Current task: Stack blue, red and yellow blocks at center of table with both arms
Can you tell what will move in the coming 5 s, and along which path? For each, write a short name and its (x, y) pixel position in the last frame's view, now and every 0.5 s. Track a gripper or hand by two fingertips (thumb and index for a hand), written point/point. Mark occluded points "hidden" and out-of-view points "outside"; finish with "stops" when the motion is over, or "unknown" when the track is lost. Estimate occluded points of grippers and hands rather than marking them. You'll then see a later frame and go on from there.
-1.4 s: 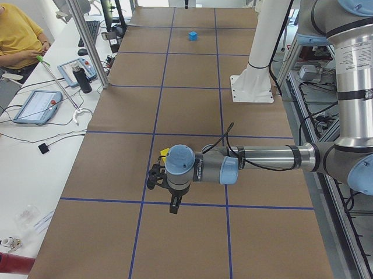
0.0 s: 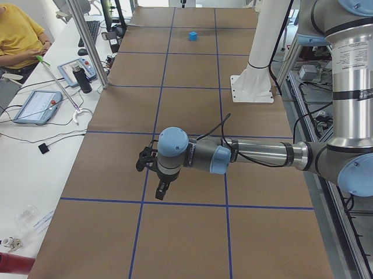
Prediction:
blue block: (193, 36) (193, 36) (193, 36) (193, 36) (193, 36) (189, 38) (185, 39) (181, 41) (178, 53) (176, 67) (173, 81)
robot's left gripper: (160, 194)/(169, 175) (139, 177)/(151, 159) (137, 174)/(150, 157) (137, 173)/(150, 156) (136, 173)/(149, 156) (136, 172)/(149, 156) (137, 173)/(150, 156) (137, 174)/(150, 157) stops
robot's right gripper: (183, 11)/(182, 7) (183, 12)/(180, 8) (188, 23)/(183, 21) (195, 32)/(190, 29) (197, 36)/(192, 33) (199, 39)/(194, 36) (195, 42)/(192, 40) (184, 48)/(182, 46) (179, 64)/(177, 61) (176, 80)/(175, 76) (177, 87)/(177, 82)

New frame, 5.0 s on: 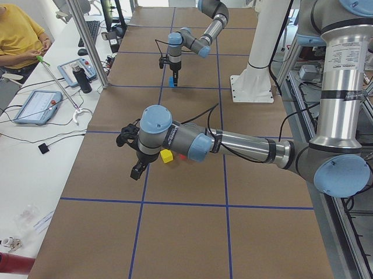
robot's left gripper: (137, 176)/(150, 159) (138, 177)/(150, 159) (137, 175)/(150, 158) (135, 164)/(146, 147) (146, 156)/(156, 140) (159, 152)/(165, 137) (173, 153)/(175, 139) (180, 155)/(180, 141) (184, 158)/(182, 144) stops
robot's right gripper: (177, 87)/(177, 82) (177, 89)/(177, 83) (173, 85)/(173, 77) (155, 61)/(155, 55) (149, 31)/(146, 26) (158, 20)/(154, 16) (161, 20)/(157, 15) stops

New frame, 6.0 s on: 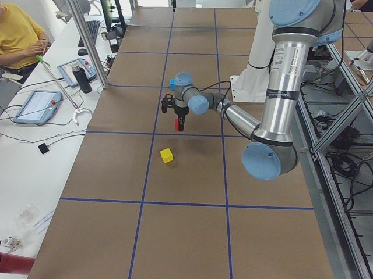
red block: (180, 124) (176, 106) (172, 87) (170, 73) (171, 76) (173, 77) stops
robot's left gripper: (180, 131)/(181, 124) (174, 98)/(175, 92) (170, 82)/(172, 77) (171, 79)/(172, 74) (171, 82)/(173, 77) (174, 82)/(175, 77) (175, 82)/(175, 77) (175, 83)/(175, 78) (175, 83)/(175, 78) (173, 81)/(174, 74) (170, 85)/(172, 75)

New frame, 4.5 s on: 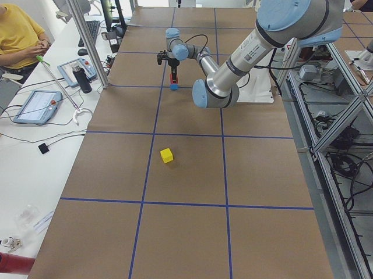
yellow block: (167, 155) (167, 155) (167, 155) (167, 155) (167, 155) (167, 155) (167, 155) (167, 155) (168, 152) (167, 135) (165, 111)
human hand on the left: (40, 47)/(44, 49) (40, 47)/(44, 49) (37, 44)/(41, 48) (34, 42)/(37, 45) (30, 39)/(34, 43) outside outside outside (40, 47)/(44, 50) (30, 36)/(33, 37) (16, 18)/(16, 16)
robot's left gripper: (174, 82)/(174, 74) (170, 84)/(172, 74) (164, 111)/(171, 101) (160, 140)/(172, 131) (158, 154)/(172, 146) (156, 156)/(170, 149) (160, 156)/(174, 149) (160, 159)/(174, 152) (163, 157)/(171, 153) (162, 142)/(168, 136) (159, 116)/(161, 109)

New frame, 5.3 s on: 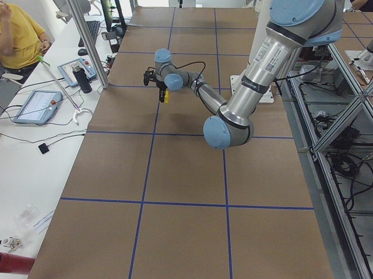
yellow block: (164, 96) (167, 86) (171, 76) (174, 69) (173, 70) stops
human hand on the left: (7, 7)/(5, 3) (11, 12)/(12, 11) (16, 17)/(18, 19) (22, 24)/(26, 28) (34, 40)/(39, 44) (40, 48)/(44, 51) stops
robot's left gripper: (163, 101)/(164, 95) (172, 81)/(172, 75) (174, 72)/(173, 67) (173, 75)/(173, 70) stops

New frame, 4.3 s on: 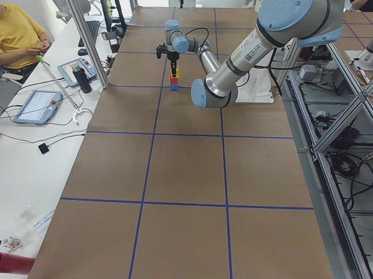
human hand on the left: (40, 48)/(44, 51) (40, 48)/(44, 51) (40, 48)/(44, 51) (40, 48)/(44, 51) (40, 48)/(44, 51) (40, 48)/(44, 51) (31, 39)/(34, 40) (19, 26)/(18, 24) (6, 13)/(3, 8) outside outside
robot's left gripper: (174, 78)/(174, 73) (174, 77)/(174, 72) (173, 77)/(174, 72) (173, 77)/(174, 69) (172, 76)/(174, 67) (166, 100)/(172, 90) (152, 150)/(163, 137) (165, 203)/(176, 186) (171, 216)/(179, 196) (173, 213)/(178, 192) (172, 212)/(178, 191)

